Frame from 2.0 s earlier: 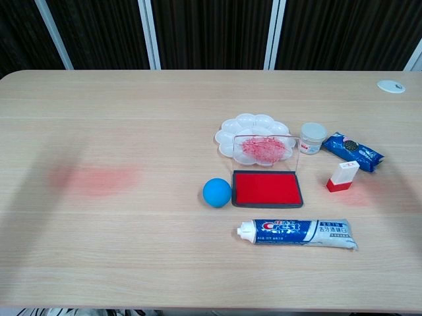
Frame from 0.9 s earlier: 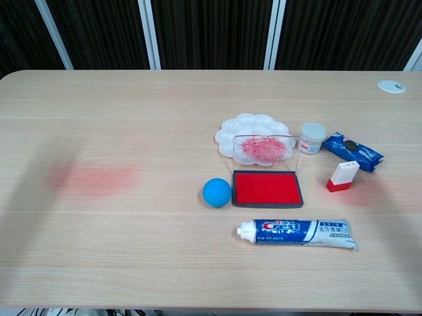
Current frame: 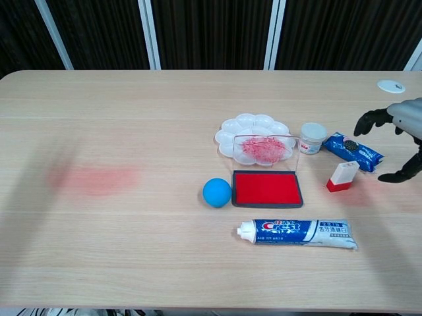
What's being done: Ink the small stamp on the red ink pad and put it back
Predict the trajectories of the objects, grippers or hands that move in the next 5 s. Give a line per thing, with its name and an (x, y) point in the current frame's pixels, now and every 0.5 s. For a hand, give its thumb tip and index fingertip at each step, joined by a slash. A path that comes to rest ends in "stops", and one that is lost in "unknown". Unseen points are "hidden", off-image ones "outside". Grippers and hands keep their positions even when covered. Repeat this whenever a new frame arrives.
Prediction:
small white and red stamp: (342, 176) (342, 176) (342, 176) (342, 176) (342, 176) (342, 177) (342, 172) (330, 168) (299, 168) (280, 174) (272, 178)
right robot hand: (379, 178)/(356, 134) (369, 186)/(352, 151) (360, 189)/(346, 162) (351, 187)/(339, 166) (345, 186)/(336, 170) (342, 182)/(337, 171) (342, 176)/(337, 165) (330, 172)/(325, 161) (298, 173)/(292, 161) (278, 178)/(273, 166) (271, 181)/(265, 170)

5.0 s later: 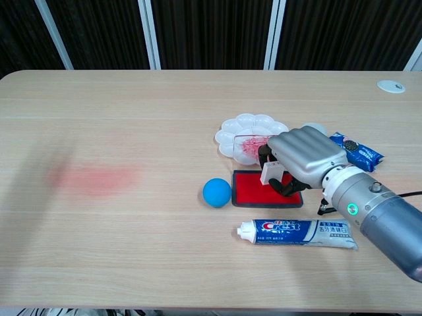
small white and red stamp: (271, 178) (271, 178) (273, 176) (274, 179) (274, 180) (286, 153) (321, 157) (332, 168) (334, 173) (336, 174) (338, 176)
right robot hand: (270, 181)/(264, 170) (270, 181)/(265, 170) (272, 180)/(266, 168) (273, 183)/(268, 171) (274, 184)/(268, 172) (286, 157)/(280, 145) (320, 161)/(315, 149) (331, 172)/(327, 160) (334, 176)/(329, 165) (335, 178)/(331, 167) (338, 179)/(333, 168)

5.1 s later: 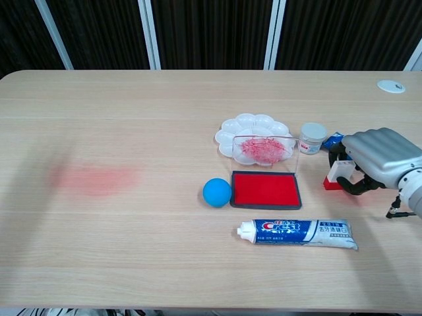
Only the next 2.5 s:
right robot hand: (338, 179)/(334, 169) (339, 181)/(335, 170) (340, 182)/(336, 171) (341, 185)/(337, 172) (344, 191)/(333, 168) (351, 188)/(330, 136)

